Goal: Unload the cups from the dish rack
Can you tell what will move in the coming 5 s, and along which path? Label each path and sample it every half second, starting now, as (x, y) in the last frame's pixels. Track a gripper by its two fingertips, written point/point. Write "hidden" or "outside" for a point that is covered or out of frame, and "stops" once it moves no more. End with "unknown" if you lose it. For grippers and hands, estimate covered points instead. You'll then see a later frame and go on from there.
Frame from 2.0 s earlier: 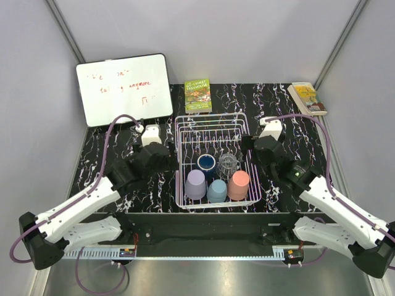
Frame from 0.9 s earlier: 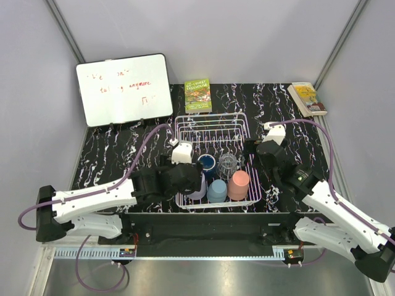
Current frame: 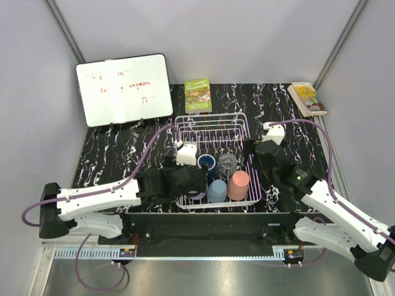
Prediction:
lavender plastic cup: (196, 184) (196, 184) hidden hidden (190, 157) (194, 149) (204, 140) (209, 140) (214, 142) (235, 140) hidden
left gripper: (206, 171)/(169, 163) (208, 178)/(176, 167) (207, 180)/(182, 170) (205, 173)/(181, 166) (196, 162)/(178, 154) (192, 151)/(182, 146) (195, 141)/(187, 139) (197, 141)/(190, 138) (200, 144)/(193, 141) (194, 140)/(188, 137) (175, 146)/(163, 133)
right gripper: (244, 156)/(248, 141) (244, 156)/(248, 141) (244, 156)/(248, 141) (244, 156)/(248, 141) (242, 158)/(248, 141) (241, 162)/(236, 144) (239, 165)/(228, 148) (231, 160)/(218, 146) (225, 152)/(215, 144) (238, 145)/(232, 140) (262, 121)/(258, 115)

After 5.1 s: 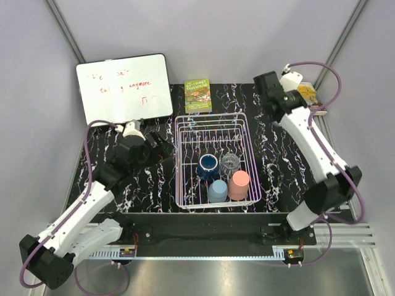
left gripper: (171, 150)/(156, 133) (172, 152)/(157, 134) (173, 153)/(158, 134) (175, 154)/(161, 136) (179, 152)/(159, 140) (202, 151)/(167, 147) (243, 170)/(209, 154) (253, 182)/(225, 166) (251, 184)/(228, 171) (249, 184)/(229, 173) (232, 167)/(213, 158)
right gripper: (267, 112)/(264, 106) (272, 120)/(267, 115) (272, 121)/(266, 116) (273, 120)/(265, 115) (274, 115)/(262, 107) (269, 120)/(260, 110) (263, 144)/(257, 131) (262, 147)/(258, 134) stops

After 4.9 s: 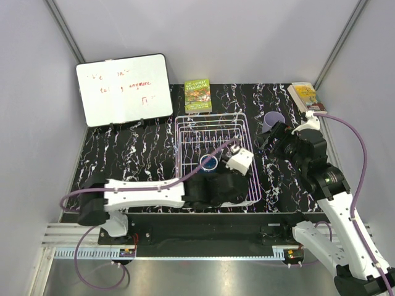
salmon pink plastic cup: hidden (199, 136) (210, 145) (213, 144) (215, 143) (213, 139) (214, 145) (212, 136) (217, 136) (223, 138) (255, 119)
left gripper: (244, 176)/(224, 166) (197, 138)/(181, 133) (199, 145)/(191, 142) (198, 144)/(192, 141) (199, 143)/(193, 140) (199, 139)/(191, 137) (201, 141)/(194, 138) (198, 133)/(191, 130) (202, 134)/(195, 131) (204, 141)/(197, 138) (198, 139)/(179, 131)
right gripper: (261, 150)/(257, 136) (262, 151)/(256, 137) (256, 155)/(244, 142) (250, 152)/(240, 141) (245, 148)/(236, 141) (242, 147)/(234, 142) (235, 146)/(227, 141) (237, 146)/(229, 141) (228, 142)/(221, 137) (230, 142)/(222, 138) (255, 124)/(249, 118)

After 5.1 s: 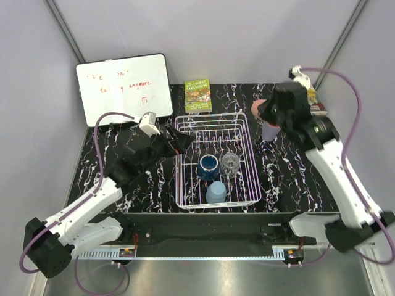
salmon pink plastic cup: (267, 112) (274, 103) (277, 117) (275, 120) (276, 116) (276, 117) (275, 119) stops
left gripper: (195, 138)/(171, 127) (189, 150)/(176, 131) (188, 154)/(178, 133) (188, 154)/(179, 134) (189, 154)/(179, 134) (189, 154)/(179, 135) (189, 155)/(179, 135) (201, 160)/(181, 144) (218, 168)/(184, 156) (229, 180)/(194, 167) (232, 184)/(199, 171)
right gripper: (265, 117)/(259, 110) (271, 102)/(265, 97) (276, 113)/(270, 109) (275, 113)/(269, 110) (275, 109)/(270, 106) (275, 108)/(268, 104) (275, 107)/(265, 101) (262, 125)/(251, 116) (243, 149)/(234, 136) stops

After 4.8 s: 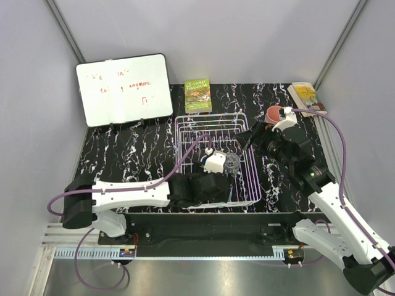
light blue plastic cup: hidden hidden hidden (217, 175) (209, 161) (197, 147) (197, 145) (201, 146) (205, 147) (217, 137) (201, 133)
left gripper: (231, 181)/(197, 168) (233, 188)/(203, 176) (227, 190)/(207, 182) (224, 180)/(206, 172) (212, 159)/(197, 153) (194, 145)/(185, 142) (191, 141)/(184, 138) (191, 143)/(185, 138) (192, 144)/(187, 139) (178, 130)/(172, 128) (153, 146)/(136, 131)
right gripper: (244, 149)/(235, 135) (244, 151)/(234, 137) (243, 153)/(234, 138) (247, 153)/(237, 138) (245, 153)/(235, 140) (236, 154)/(226, 146) (227, 154)/(218, 148) (220, 154)/(212, 148) (213, 154)/(206, 149) (219, 142)/(212, 138) (200, 136)/(195, 132)

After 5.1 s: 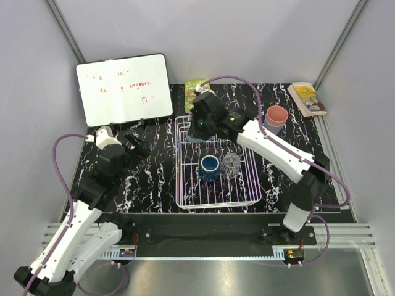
light blue plastic cup: (197, 133) (166, 131) (165, 145) (165, 158) (165, 159) (164, 159) (162, 158) (162, 158) hidden hidden hidden
left gripper: (149, 150)/(130, 133) (146, 158)/(127, 141) (137, 164)/(117, 147) (139, 165)/(119, 150) (139, 165)/(120, 150) (139, 165)/(120, 150) (143, 163)/(127, 148) (161, 155)/(141, 145) (187, 142)/(153, 141) (182, 140)/(146, 143) (180, 141)/(144, 145)
right gripper: (197, 136)/(191, 131) (166, 134)/(160, 130) (164, 146)/(158, 141) (162, 156)/(156, 153) (162, 158)/(156, 155) (163, 157)/(152, 155) (172, 144)/(158, 141) (198, 147)/(183, 140) (228, 161)/(211, 147) (213, 171)/(199, 154) (205, 176)/(191, 157)

